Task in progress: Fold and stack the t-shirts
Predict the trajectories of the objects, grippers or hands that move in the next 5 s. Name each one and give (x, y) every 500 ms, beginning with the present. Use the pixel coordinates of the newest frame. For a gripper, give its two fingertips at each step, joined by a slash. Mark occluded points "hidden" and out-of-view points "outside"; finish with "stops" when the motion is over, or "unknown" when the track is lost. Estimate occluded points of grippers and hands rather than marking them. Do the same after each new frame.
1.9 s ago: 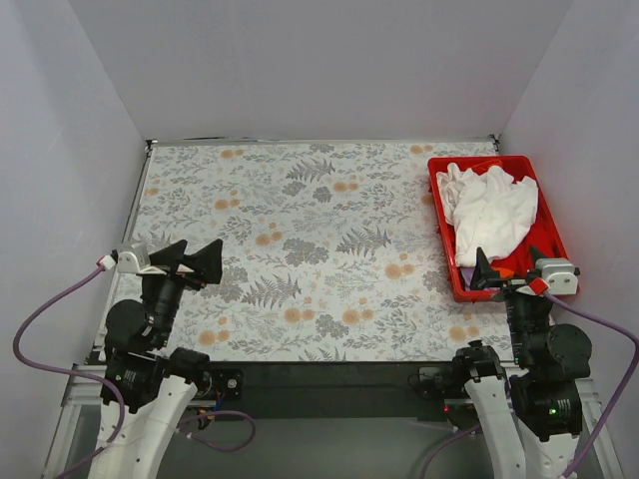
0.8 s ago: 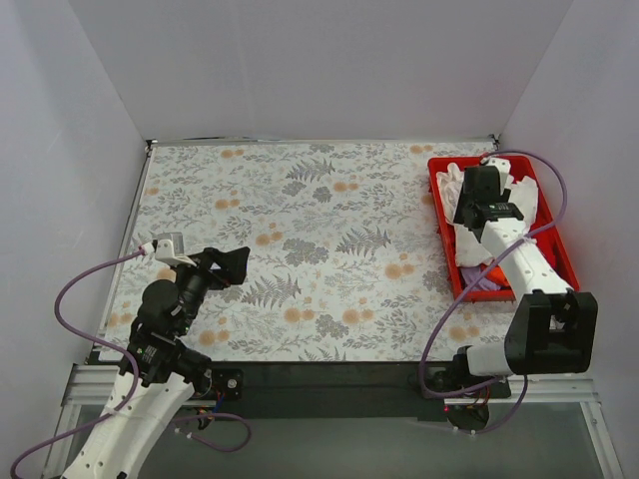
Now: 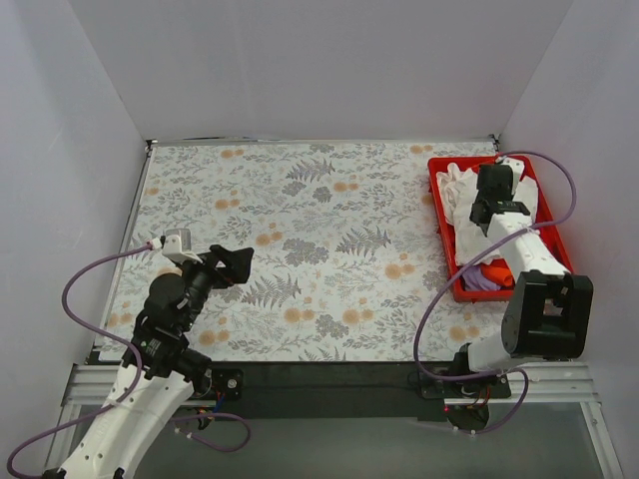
white t-shirt with robot arm print: (488, 211) (469, 192) (415, 200) (366, 207) (365, 208) (352, 220) (320, 257) (312, 265) stops
robot's left gripper: (223, 250)/(253, 247) (227, 253)/(257, 249) (226, 255)/(256, 250) (230, 256)/(261, 248) (229, 257)/(261, 249) (226, 256)/(258, 247) (229, 256)/(261, 245) (221, 280)/(248, 261) (214, 261)/(241, 242) (270, 240)/(297, 236) (286, 238)/(304, 236)
robot's right gripper: (490, 218)/(490, 218) (443, 153)/(443, 153) (267, 174)/(285, 164) (361, 192)/(384, 184) (355, 225)/(374, 219) (309, 261)/(309, 261) (336, 234)/(351, 228) (384, 262)/(398, 262) (393, 269)/(409, 269) (389, 270)/(406, 268) (390, 276)/(407, 274)

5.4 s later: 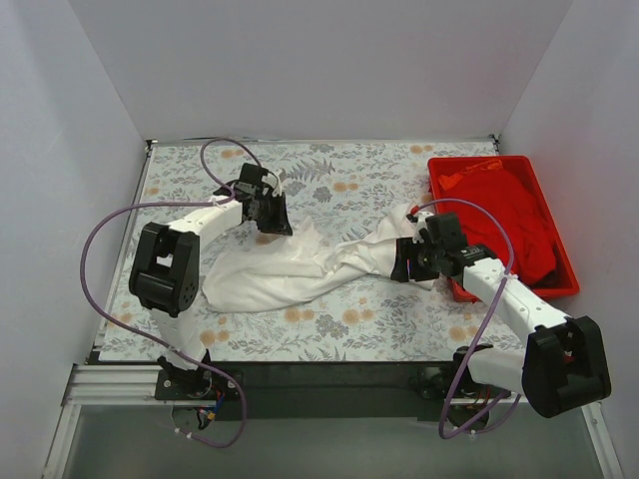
white t-shirt with robot arm print: (312, 265) (300, 245) (304, 239) (299, 253) (298, 257) (298, 257) (298, 257) (300, 238) (301, 180) (302, 150) (309, 223)
robot's left gripper: (291, 233)/(293, 233) (269, 177)/(271, 177) (246, 173)/(248, 173) (222, 240)/(225, 239) (220, 243)/(223, 243) (221, 244)/(223, 243) (222, 244)/(224, 243) (223, 233)/(226, 232) (183, 56)/(186, 55) (165, 140)/(168, 139) (187, 279)/(202, 255)
robot's right gripper: (392, 276)/(409, 274) (392, 269)/(409, 268) (398, 250)/(415, 248) (397, 261)/(414, 258) (387, 264)/(402, 261) (382, 259)/(396, 255) (383, 258)/(388, 256) (386, 235)/(386, 235) (435, 59)/(435, 59) (440, 157)/(440, 157) (402, 279)/(420, 277)

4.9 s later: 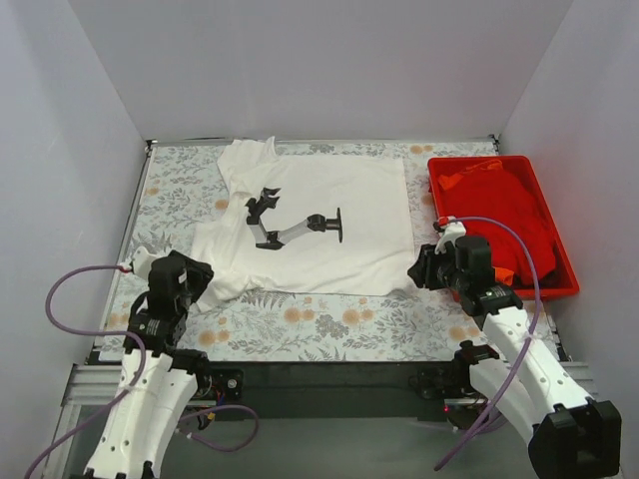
robot's left gripper: (197, 277)/(207, 264) (196, 262)/(216, 238) (210, 239)/(219, 231) (204, 246)/(207, 243) (171, 281)/(177, 271) (208, 209)/(234, 194) (212, 196)/(237, 187) (206, 189)/(209, 188) (164, 183)/(188, 175) (176, 238)/(200, 221) (197, 280)/(214, 267)
robot's right gripper: (408, 270)/(419, 269) (393, 276)/(411, 276) (392, 277)/(408, 279) (396, 283)/(409, 285) (408, 284)/(422, 288) (386, 273)/(406, 272) (382, 287)/(402, 284) (384, 290)/(404, 287) (386, 290)/(406, 286) (381, 287)/(400, 283) (392, 271)/(411, 270)

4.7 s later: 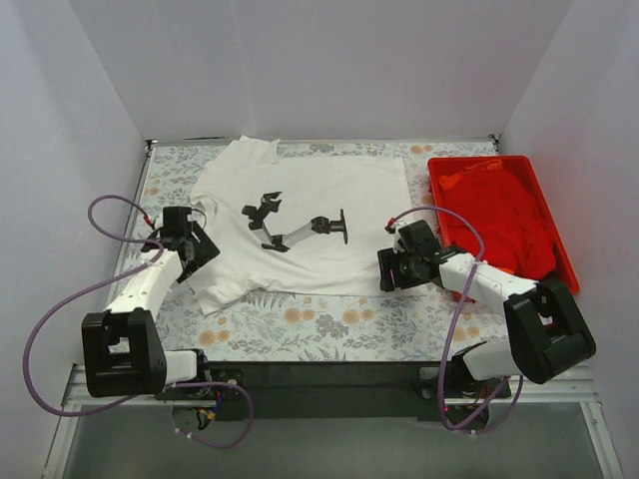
robot's left gripper: (190, 273)/(211, 256) (198, 269)/(214, 257) (195, 246)/(220, 228) (209, 260)/(238, 247) (189, 266)/(206, 246) (198, 276)/(207, 257) (202, 275)/(210, 260) (209, 273)/(214, 264) (206, 266)/(207, 264) (186, 263)/(187, 261) (174, 271)/(176, 270)
robot's right gripper: (382, 287)/(400, 282) (401, 256)/(420, 258) (391, 250)/(411, 248) (364, 279)/(382, 271) (363, 282)/(381, 274) (365, 284)/(382, 274) (368, 287)/(386, 276) (370, 287)/(387, 276) (373, 284)/(392, 273) (394, 278)/(417, 273) (403, 282)/(422, 283)

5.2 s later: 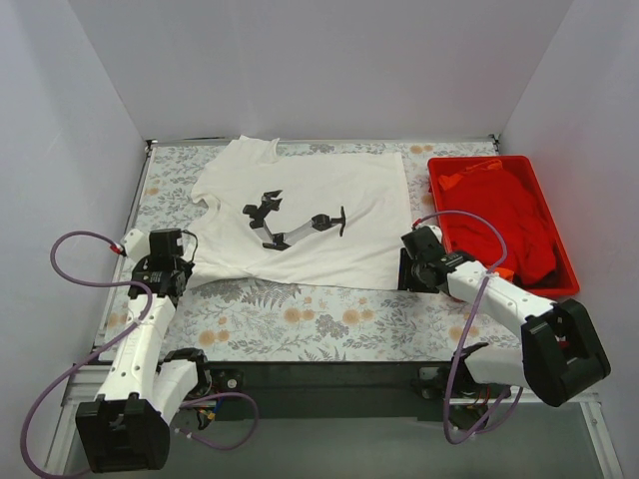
white t-shirt with robot arm print: (301, 217) (301, 217) (301, 217) (301, 217) (301, 217) (295, 185) (271, 184) (282, 267) (311, 288) (318, 261) (318, 262)
robot's left gripper: (177, 273)/(178, 271) (183, 269)/(184, 267) (183, 268)/(185, 266) (183, 268)/(185, 266) (185, 267)/(187, 265) (169, 167)/(171, 165) (44, 145)/(46, 142) (77, 99)/(79, 97) (206, 174)/(208, 173) (218, 174)/(220, 173) (215, 180)/(216, 179)
robot's right gripper: (403, 285)/(421, 287) (403, 283)/(419, 286) (404, 281)/(418, 284) (404, 283)/(417, 286) (406, 284)/(406, 284) (422, 179)/(422, 179) (497, 161)/(497, 161) (474, 164)/(474, 164) (430, 207)/(430, 207) (426, 193)/(426, 193) (429, 193)/(429, 193)

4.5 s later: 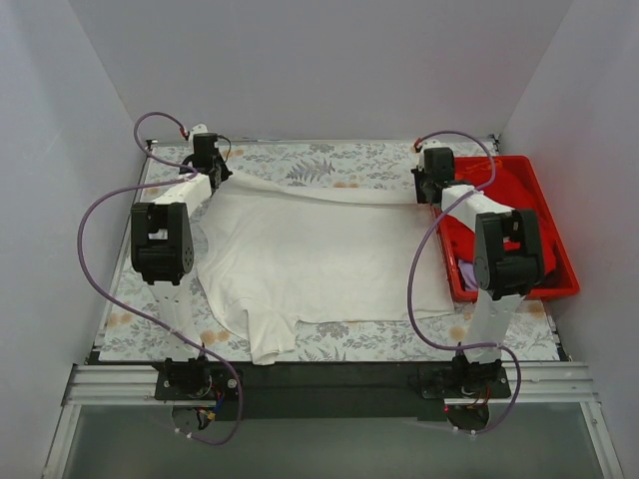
white t-shirt with robot arm print: (318, 259) (318, 263) (318, 266) (318, 268) (318, 269) (318, 269) (318, 269) (314, 269) (308, 268) (302, 263) (302, 263)
robot's left gripper: (219, 174)/(220, 173) (214, 180)/(216, 179) (212, 215)/(214, 214) (216, 241)/(218, 239) (216, 248)/(218, 246) (217, 260)/(222, 256) (196, 240)/(216, 222) (212, 218)/(221, 211) (189, 219)/(192, 216) (183, 214)/(196, 201) (186, 205)/(198, 193)
robot's right gripper: (426, 193)/(426, 193) (429, 193)/(429, 193) (431, 204)/(431, 204) (430, 207)/(430, 207) (427, 211)/(427, 211) (426, 217)/(428, 217) (416, 204)/(434, 203) (401, 209)/(418, 209) (398, 214)/(414, 214) (395, 206)/(411, 206) (390, 197)/(405, 197)

